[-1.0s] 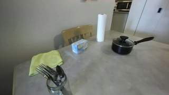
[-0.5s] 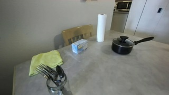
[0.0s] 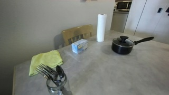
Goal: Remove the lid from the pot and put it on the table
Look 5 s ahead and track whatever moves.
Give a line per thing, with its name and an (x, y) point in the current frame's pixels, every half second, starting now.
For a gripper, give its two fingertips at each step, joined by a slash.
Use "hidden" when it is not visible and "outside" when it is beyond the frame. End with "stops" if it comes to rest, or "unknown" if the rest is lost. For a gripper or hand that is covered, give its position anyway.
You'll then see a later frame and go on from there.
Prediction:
black robot gripper: outside outside outside (135, 33)/(133, 27) (129, 36)/(129, 31) (128, 43)/(128, 37) (126, 44)/(126, 38) (121, 44)/(122, 38) (120, 43)/(122, 39) (124, 43)/(124, 38) (126, 42)/(125, 38)

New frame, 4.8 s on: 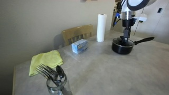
glass lid with black knob: (123, 42) (123, 42) (122, 42) (120, 42) (118, 42) (117, 47) (117, 56) (117, 65) (114, 69) (110, 71) (110, 70)
black saucepan: (125, 46) (125, 46) (124, 46) (123, 46) (121, 46) stops
black robot gripper: (126, 42)/(125, 38) (126, 42)/(124, 39) (125, 41)/(124, 39) (122, 41)/(122, 39) (120, 40)/(120, 38) (119, 45)/(119, 43) (119, 55)/(119, 52) (119, 64)/(118, 60) (115, 69)/(114, 65) (111, 71)/(111, 66) (112, 67)/(115, 60)

